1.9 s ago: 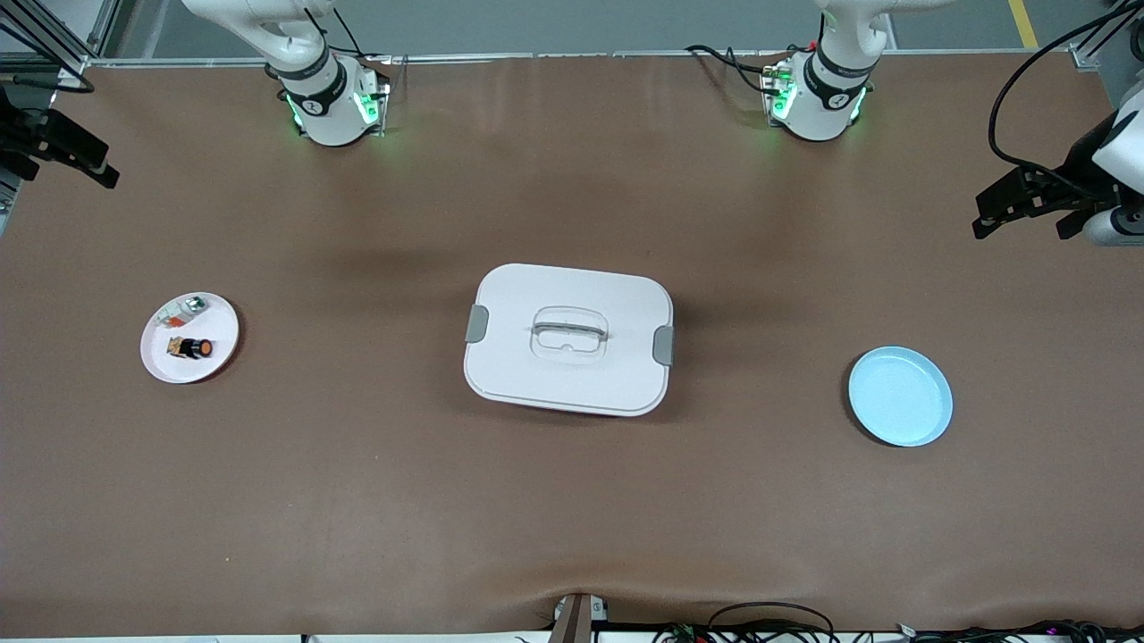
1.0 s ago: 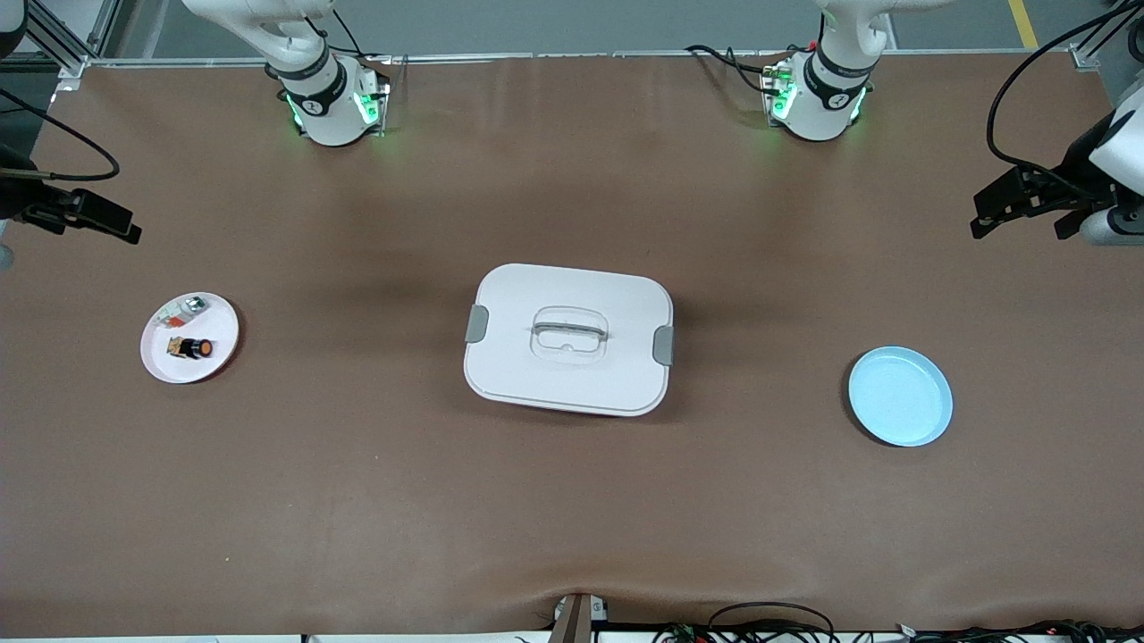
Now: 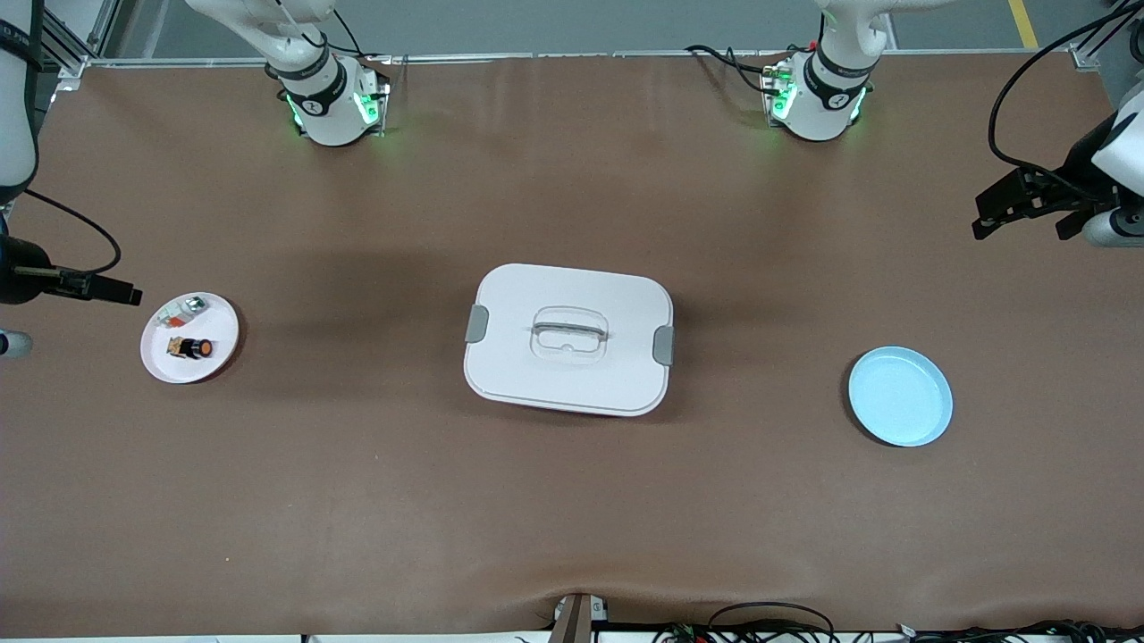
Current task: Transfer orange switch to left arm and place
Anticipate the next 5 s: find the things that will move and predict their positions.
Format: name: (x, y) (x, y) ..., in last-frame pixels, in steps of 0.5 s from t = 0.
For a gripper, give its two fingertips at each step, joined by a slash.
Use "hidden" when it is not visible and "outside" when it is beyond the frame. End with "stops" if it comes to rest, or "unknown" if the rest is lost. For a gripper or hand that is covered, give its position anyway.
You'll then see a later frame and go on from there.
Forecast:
orange and black switch: (189, 348) (189, 348) (189, 348) (189, 348) (189, 348) (189, 348) (189, 348) (191, 347) (194, 344) (201, 337) (236, 328)
robot's left gripper: (978, 233)/(1054, 234) (977, 235)/(1053, 235) (977, 235)/(1053, 235) (977, 235)/(1053, 235) (976, 234)/(1052, 235) (978, 234)/(1055, 235) (978, 234)/(1055, 235) (978, 234)/(1055, 235) (978, 230)/(1055, 232) (924, 206)/(986, 223) (858, 199)/(902, 229)
robot's right gripper: (76, 288)/(136, 298) (92, 317)/(149, 323) (109, 345)/(162, 346) (128, 365)/(177, 363) (147, 361)/(194, 361) (156, 353)/(201, 353) (162, 350)/(206, 350) (172, 350)/(205, 351) (173, 347)/(205, 348) (169, 335)/(204, 341) (207, 320)/(238, 334)

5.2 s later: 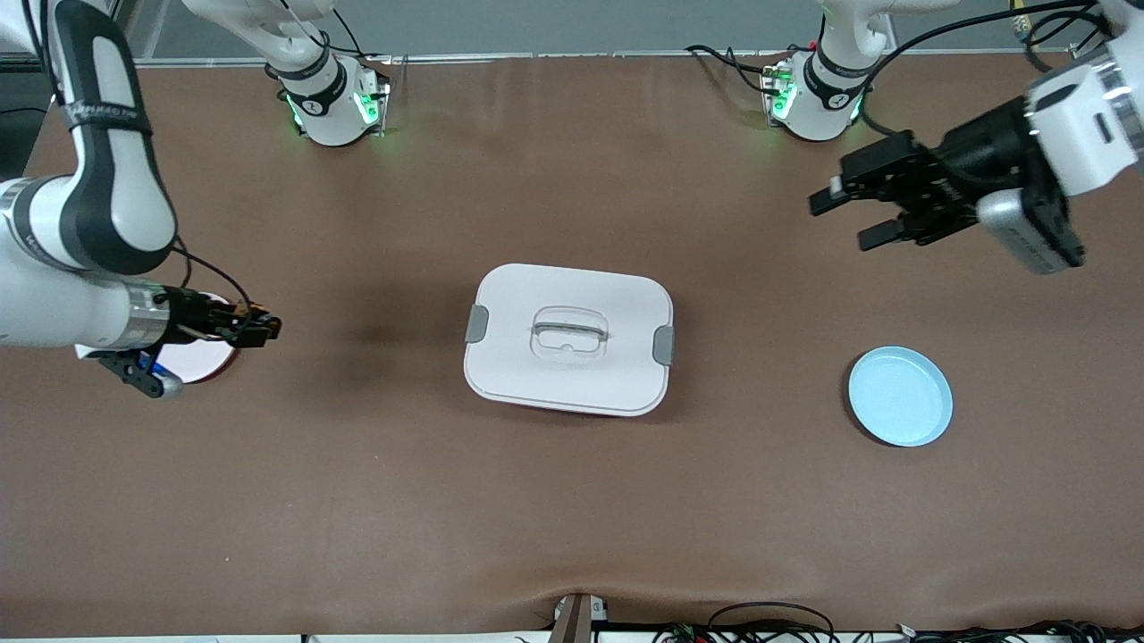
orange and black switch: (261, 323) (354, 309) (411, 310) (455, 330) (486, 344) (511, 351) (533, 357) (538, 356) (541, 356) (547, 358) (551, 362)
robot's left gripper: (811, 209)/(856, 241) (675, 250)/(718, 282) (572, 268)/(621, 294) (524, 281)/(573, 304) (524, 303)/(572, 321) (520, 325)/(568, 346) (531, 338)/(579, 363) (529, 344)/(577, 369) (527, 349)/(569, 370) (526, 352)/(567, 374) (527, 358)/(554, 373)
robot's right gripper: (244, 313)/(274, 331) (341, 298)/(367, 327) (405, 295)/(423, 333) (462, 315)/(473, 359) (489, 344)/(495, 391) (529, 341)/(533, 390) (532, 340)/(536, 389) (535, 338)/(540, 386) (536, 338)/(540, 387) (542, 341)/(545, 390) (550, 340)/(552, 390)

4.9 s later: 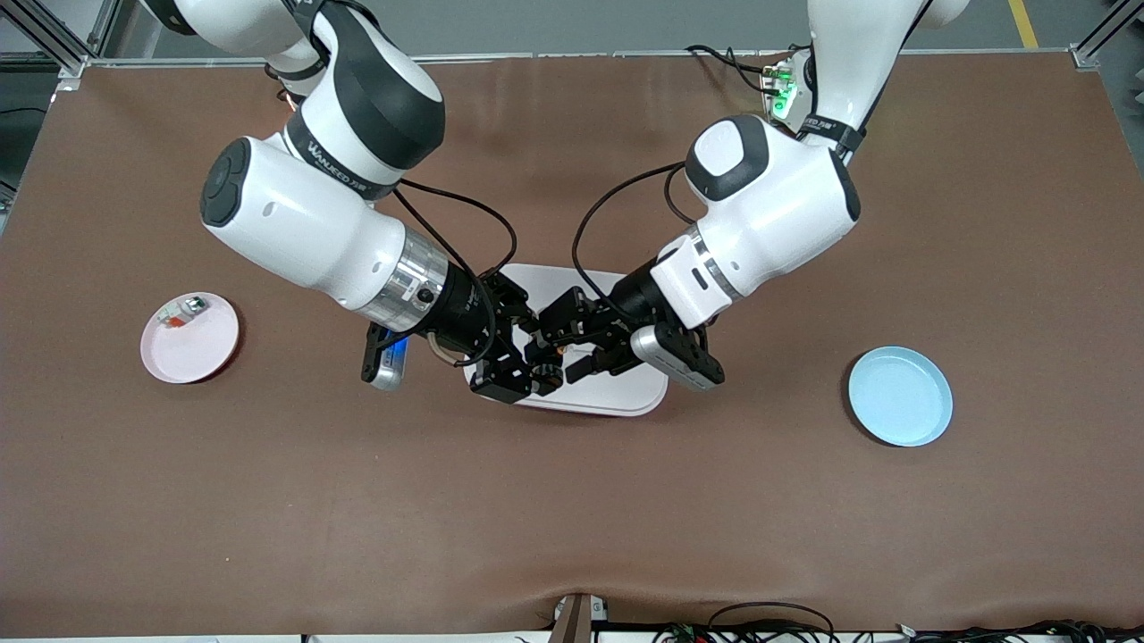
orange and black switch: (551, 359) (554, 368) (556, 377) (571, 379) (608, 368) (684, 339) (785, 320) (897, 303) (998, 286) (1051, 276) (1025, 274)
robot's left gripper: (527, 356)/(565, 376) (528, 360)/(547, 370) (531, 363)/(549, 373) (548, 376)/(566, 385) (588, 360)/(606, 371) (666, 331)/(683, 342) (773, 301)/(792, 312) (879, 292)/(902, 301) (977, 274)/(1005, 281) (1029, 273)/(1056, 271) (1014, 288)/(1026, 270)
robot's right gripper: (549, 339)/(551, 388) (550, 342)/(553, 391) (546, 337)/(547, 397) (486, 341)/(496, 405) (376, 325)/(402, 380) (222, 286)/(271, 318) (120, 279)/(189, 287) (110, 277)/(179, 282) (104, 276)/(172, 281) (102, 287)/(171, 292) (93, 268)/(162, 273)

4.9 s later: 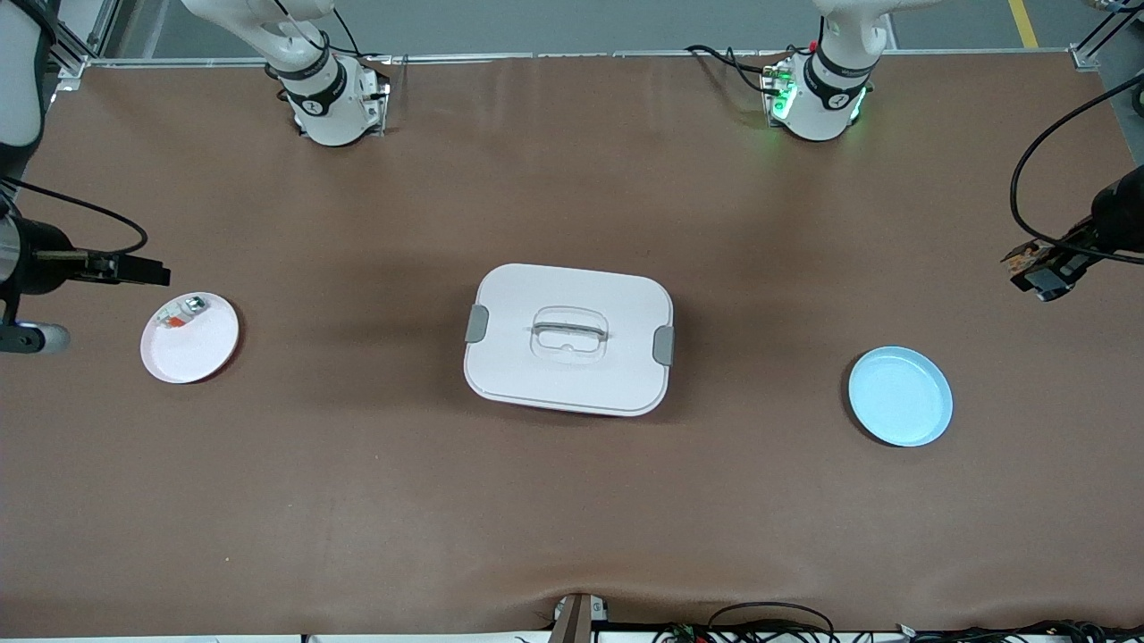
orange and black switch: (1031, 270) (987, 302) (965, 334) (932, 360) (907, 379) (905, 385) stops
robot's left gripper: (1019, 284)/(1034, 269) (988, 316)/(994, 294) (968, 347)/(970, 326) (931, 378)/(933, 359) (904, 391)/(906, 373) (906, 398)/(907, 381) (900, 404)/(901, 388) (905, 404)/(905, 388) (908, 409)/(909, 383) (921, 423)/(921, 376) (939, 419)/(940, 369)
robot's right gripper: (97, 272)/(166, 277) (70, 251)/(142, 257) (58, 246)/(131, 252) (28, 230)/(102, 237) (38, 221)/(112, 227) (54, 206)/(125, 211) (63, 201)/(134, 205) (70, 191)/(140, 195) (67, 193)/(137, 200) stops

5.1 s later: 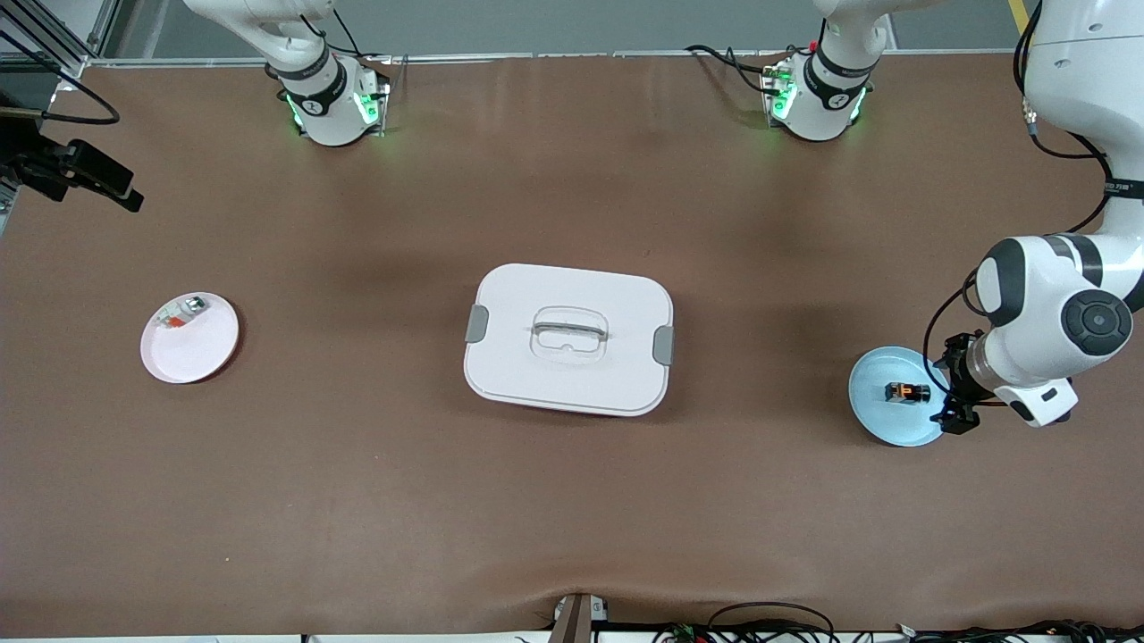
robot's left gripper: (936, 419)/(939, 369) (897, 410)/(929, 376) (887, 397)/(939, 390) (930, 392)/(989, 387) (972, 381)/(1037, 375) (1013, 341)/(1085, 334) (1017, 331)/(1090, 324) (1012, 334)/(1084, 327) (1005, 340)/(1076, 332) (1011, 340)/(1082, 331) (1004, 296)/(1077, 288)

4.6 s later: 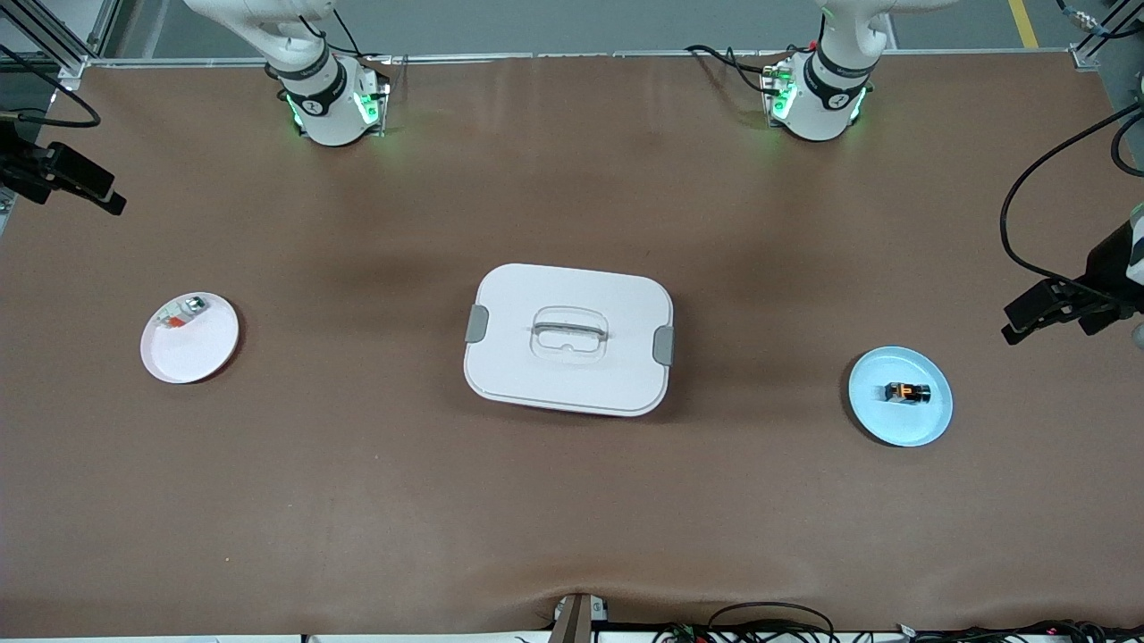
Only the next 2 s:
robot's left gripper: (1010, 338)/(1081, 329) (1000, 285)/(1073, 278) (984, 262)/(1057, 256) stops

